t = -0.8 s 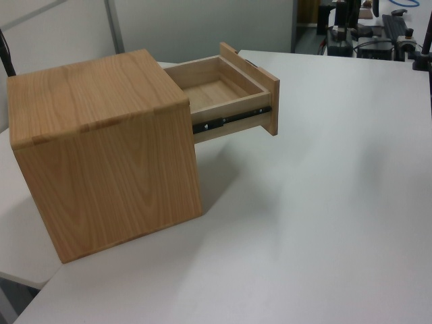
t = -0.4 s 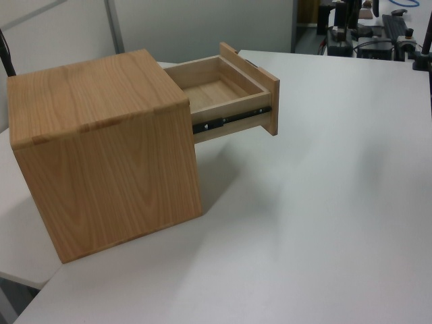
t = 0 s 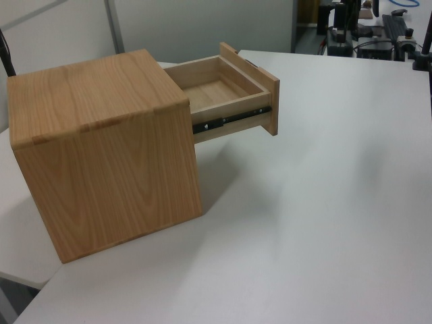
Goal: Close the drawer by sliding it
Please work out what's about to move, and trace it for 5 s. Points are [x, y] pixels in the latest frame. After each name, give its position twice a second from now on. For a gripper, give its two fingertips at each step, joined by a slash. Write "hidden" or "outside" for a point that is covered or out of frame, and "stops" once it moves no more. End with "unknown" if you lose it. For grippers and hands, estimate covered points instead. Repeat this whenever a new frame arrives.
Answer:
wooden drawer: [221, 95] [221, 95] [221, 95] [221, 95] [221, 95] [209, 98] [183, 104] [157, 111] [145, 113] stops
gripper: [351, 31]/[341, 43] [346, 33]/[339, 44] [335, 41]/[338, 51] [308, 63]/[309, 65] [275, 74]/[275, 75] [250, 77]/[250, 77] [227, 83]/[227, 83] [205, 100]/[205, 100] [192, 108]/[192, 108] [198, 85]/[198, 85] [285, 58]/[280, 66]

